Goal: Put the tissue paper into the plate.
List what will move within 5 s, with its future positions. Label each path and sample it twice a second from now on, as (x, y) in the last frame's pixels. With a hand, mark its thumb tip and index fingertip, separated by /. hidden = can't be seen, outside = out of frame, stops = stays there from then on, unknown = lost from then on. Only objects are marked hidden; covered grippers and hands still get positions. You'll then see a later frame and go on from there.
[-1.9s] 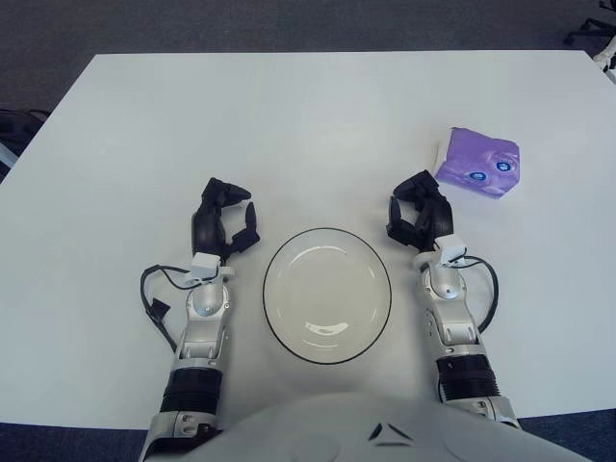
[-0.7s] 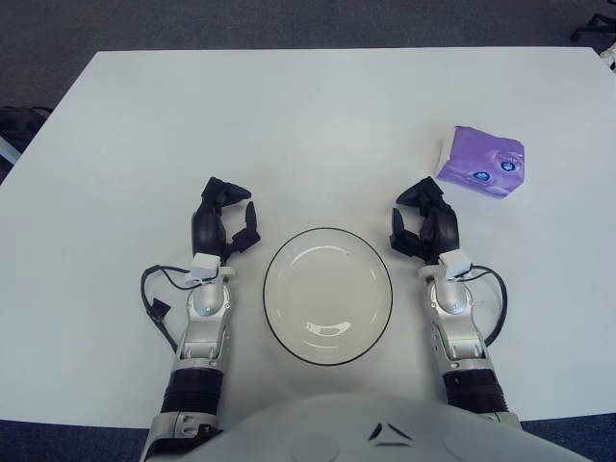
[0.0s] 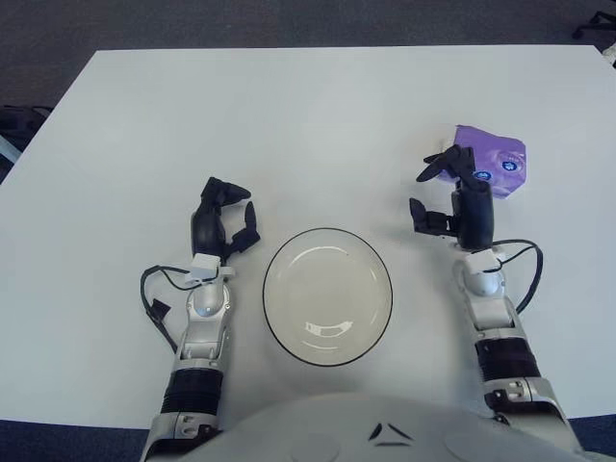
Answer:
right robot hand: (411, 199)/(418, 180) (444, 173)/(460, 131) (475, 144)/(515, 59) (493, 140)/(529, 37) (500, 150)/(492, 54) (498, 167)/(464, 85) (494, 172)/(448, 98) (490, 181)/(435, 115) (480, 186)/(430, 127) (466, 182)/(435, 122) (461, 176)/(444, 108)

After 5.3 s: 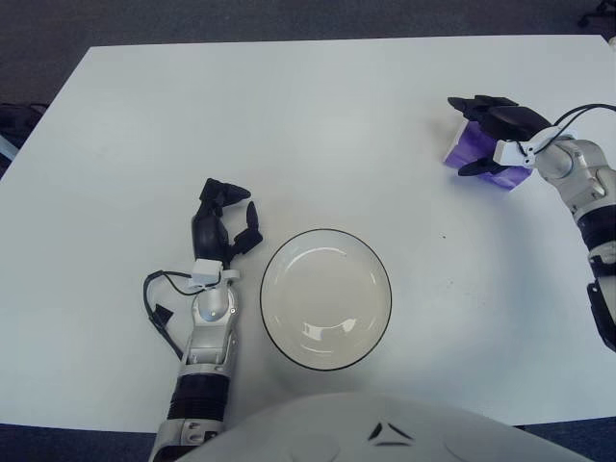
right robot hand: (459, 172)/(449, 99) (461, 187)/(459, 109) (463, 205)/(462, 127) (463, 207)/(461, 128) (461, 200)/(462, 125) (456, 187)/(467, 112) (451, 174)/(473, 99) (447, 166)/(474, 92) (445, 168)/(470, 97) (442, 170)/(465, 102) (439, 170)/(463, 106)

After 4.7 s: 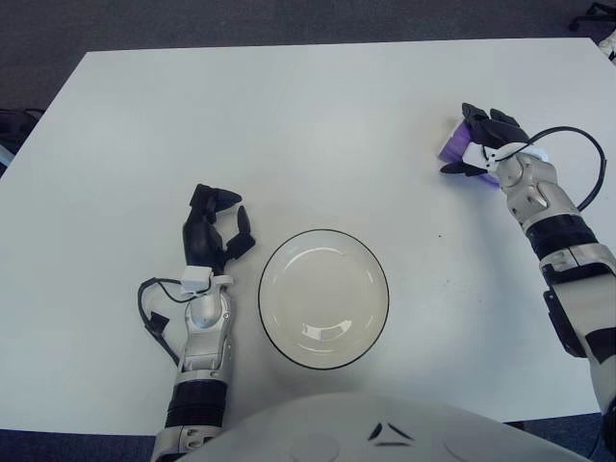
purple tissue pack: (482, 150) (481, 152) (481, 152) (482, 152) (481, 153) (471, 152) (444, 144) (420, 129) (387, 140) (356, 193) (352, 232)
right robot hand: (441, 170)/(463, 104) (438, 169)/(464, 107) (440, 166)/(458, 116) (445, 161)/(455, 122) (448, 158)/(455, 123) (444, 154)/(447, 119) (424, 145)/(425, 108) (408, 140)/(407, 96) (382, 166)/(372, 118) (370, 224)/(339, 184) (384, 268)/(332, 241)

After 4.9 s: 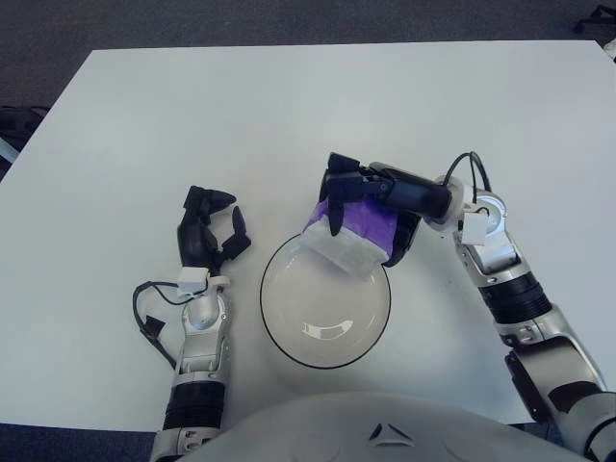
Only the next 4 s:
purple tissue pack: (352, 230) (348, 241) (343, 252) (324, 282) (324, 288) (323, 293) stops
right robot hand: (385, 264)/(334, 234) (381, 286)/(326, 268) (372, 290)/(320, 261) (372, 284)/(281, 243) (377, 279)/(284, 227) (383, 273)/(286, 211) (392, 222)/(333, 142) (397, 197)/(373, 148) (410, 184)/(399, 162)

